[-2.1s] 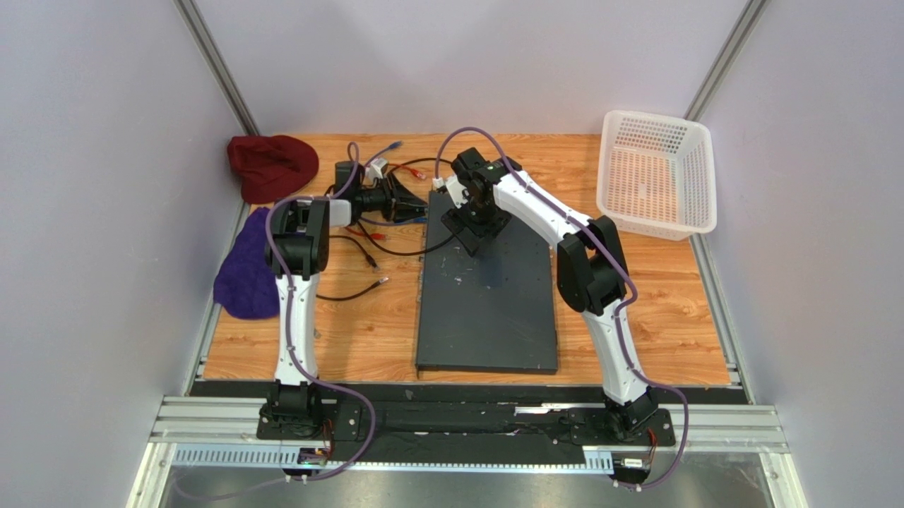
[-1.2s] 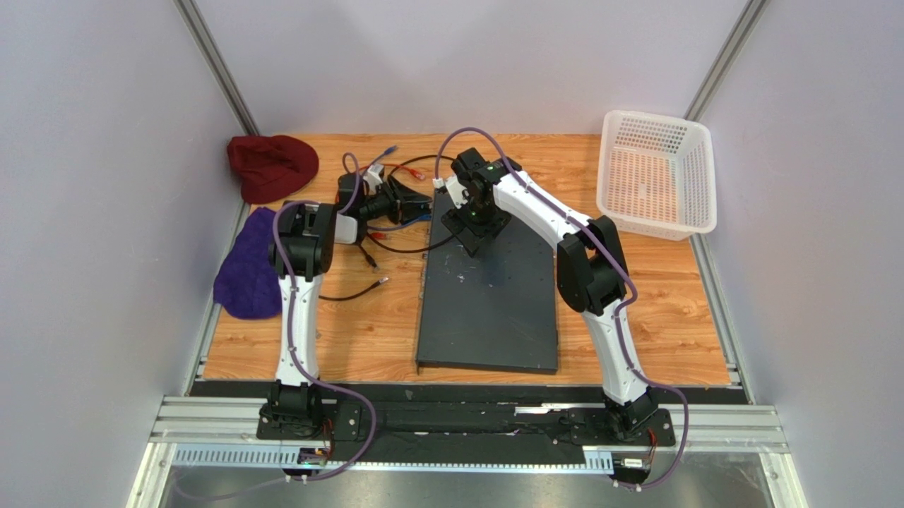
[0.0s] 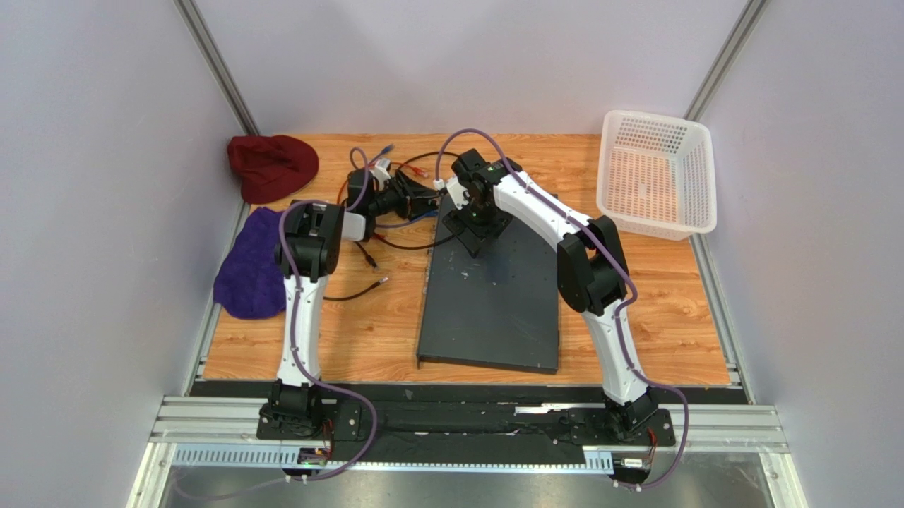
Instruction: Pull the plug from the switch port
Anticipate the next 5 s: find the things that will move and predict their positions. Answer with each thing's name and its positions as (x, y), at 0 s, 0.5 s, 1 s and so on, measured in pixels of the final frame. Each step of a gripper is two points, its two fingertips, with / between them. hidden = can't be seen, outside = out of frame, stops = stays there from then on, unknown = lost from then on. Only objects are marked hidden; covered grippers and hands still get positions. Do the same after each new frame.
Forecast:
robot's left gripper: (439, 205)/(442, 194) (447, 198)/(447, 197) (443, 197)/(443, 197) (445, 199)/(445, 199) (442, 199)/(442, 199) (436, 202)/(436, 202) (429, 203)/(429, 203) (423, 209)/(423, 209) (428, 205)/(429, 197) (432, 205)/(434, 193) (441, 202)/(446, 192)

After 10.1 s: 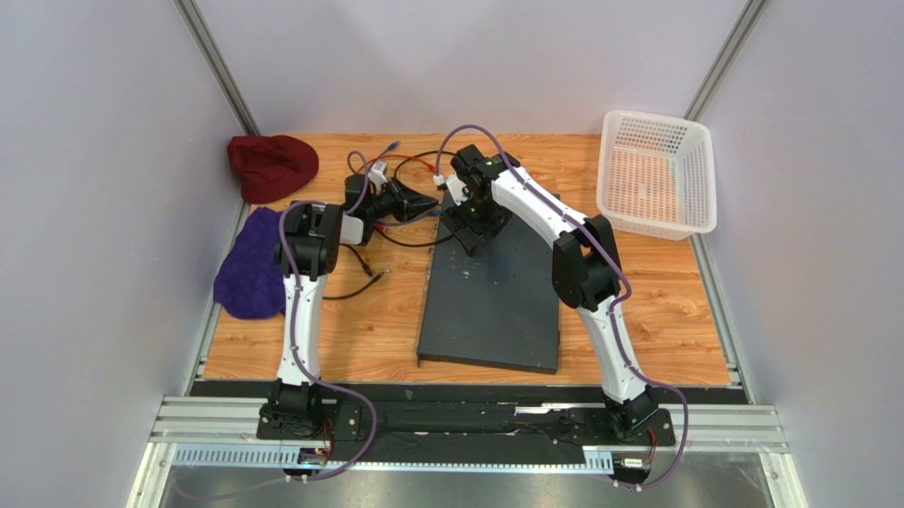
robot's left gripper: (435, 202)/(435, 201) (435, 207)/(437, 201) (439, 206)/(441, 200) (440, 204)/(443, 196) (446, 200)/(448, 192) (445, 202)/(448, 191) (455, 196)/(456, 188) (457, 192)/(457, 192) (440, 204)/(440, 204) (436, 206)/(436, 206) (432, 209)/(432, 209)

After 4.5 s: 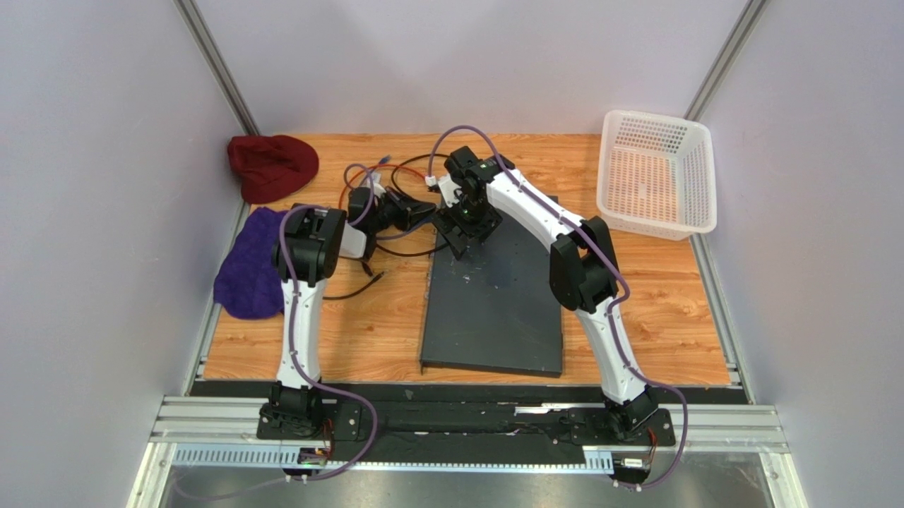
long black cable: (415, 205) (413, 206) (414, 202) (412, 200) (404, 186) stops
red ethernet cable: (374, 192) (374, 191) (376, 189) (371, 188) (353, 181) stops
robot's left gripper: (436, 206)/(436, 206) (431, 209)/(431, 209) (433, 195)/(433, 195) (422, 188)/(422, 188) (390, 192)/(398, 180) (392, 173)/(400, 169) (416, 203)/(424, 201) (421, 208)/(428, 206) (428, 213)/(435, 211) (435, 217)/(441, 217) (436, 222)/(438, 222)
robot's right gripper: (459, 258)/(484, 241) (458, 254)/(484, 239) (462, 252)/(488, 237) (462, 252)/(488, 236) (474, 240)/(501, 225) (482, 223)/(509, 205) (494, 234)/(520, 217) (496, 239)/(523, 223) stops

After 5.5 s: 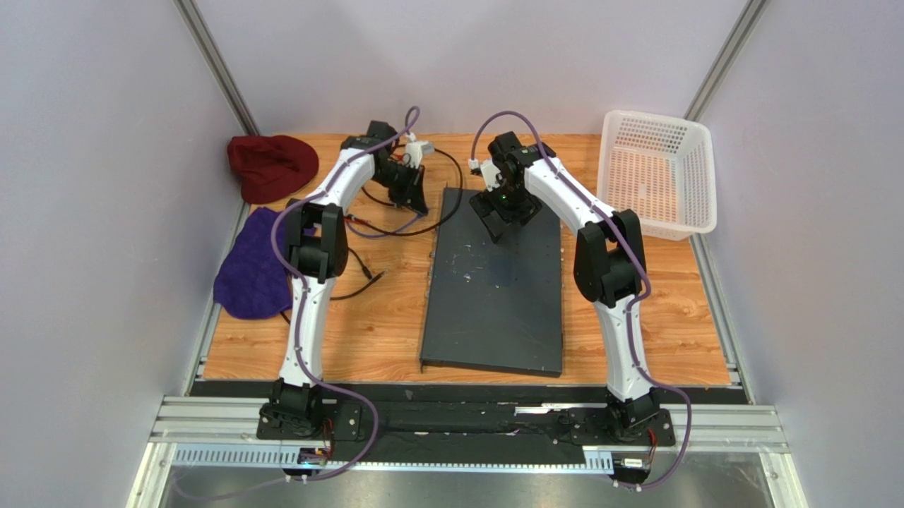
blue ethernet cable: (367, 216) (312, 203) (318, 224) stops
long black cable: (401, 192) (392, 185) (393, 187) (392, 188) (381, 180) (358, 167) (377, 202) stops
robot's left gripper: (425, 213)/(425, 213) (337, 179)/(338, 180) (395, 178)/(409, 190) (415, 213)/(428, 226) (417, 205)/(417, 205) (356, 186)/(356, 186) (375, 193)/(387, 201) (411, 207)/(420, 206) (425, 223)/(429, 219) (430, 226)/(434, 222) (434, 229)/(437, 225)
robot's right gripper: (495, 241)/(522, 225) (485, 222)/(512, 206) (480, 213)/(507, 198) (491, 176)/(523, 168) (506, 178)/(538, 164) (502, 171)/(534, 157) (505, 191)/(535, 177) (514, 213)/(546, 199) (528, 232)/(559, 216) (535, 240)/(566, 223) (537, 242)/(567, 224)

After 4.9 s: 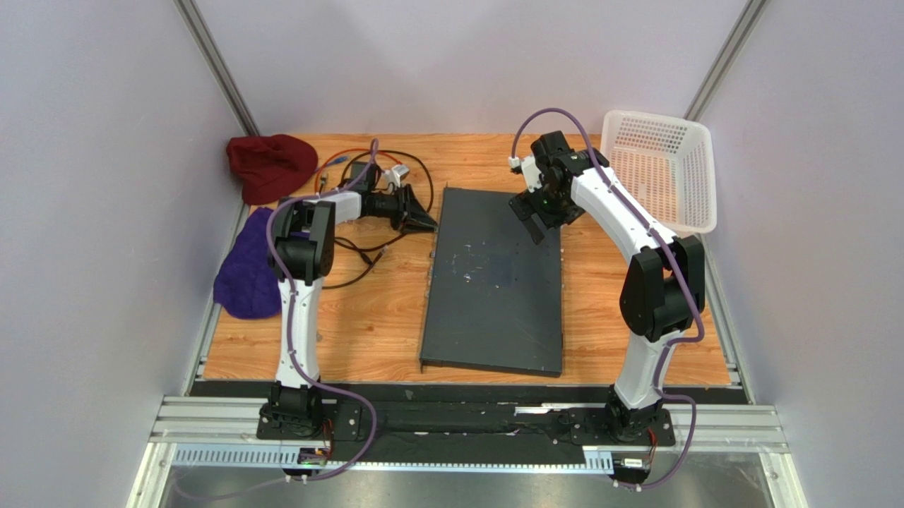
small silver plug: hidden hidden hidden hidden (435, 229) (435, 229) (435, 229) (429, 228) (383, 216) (349, 192) (360, 207)
robot's left gripper: (434, 229)/(437, 225) (437, 228)/(439, 224) (438, 228)/(440, 225) (437, 232)/(439, 229) (419, 229)/(423, 227) (412, 226)/(419, 220) (427, 233)/(432, 227) (427, 229)/(427, 229) (381, 213)/(381, 213) (337, 190)/(337, 190) (349, 205)/(356, 197)
robot's right gripper: (537, 242)/(567, 224) (536, 243)/(567, 224) (535, 243)/(565, 224) (534, 243)/(565, 224) (533, 242)/(563, 223) (530, 239)/(560, 220) (530, 239)/(560, 220) (530, 239)/(560, 220) (515, 214)/(545, 195) (503, 212)/(531, 193) (509, 231)/(537, 211)

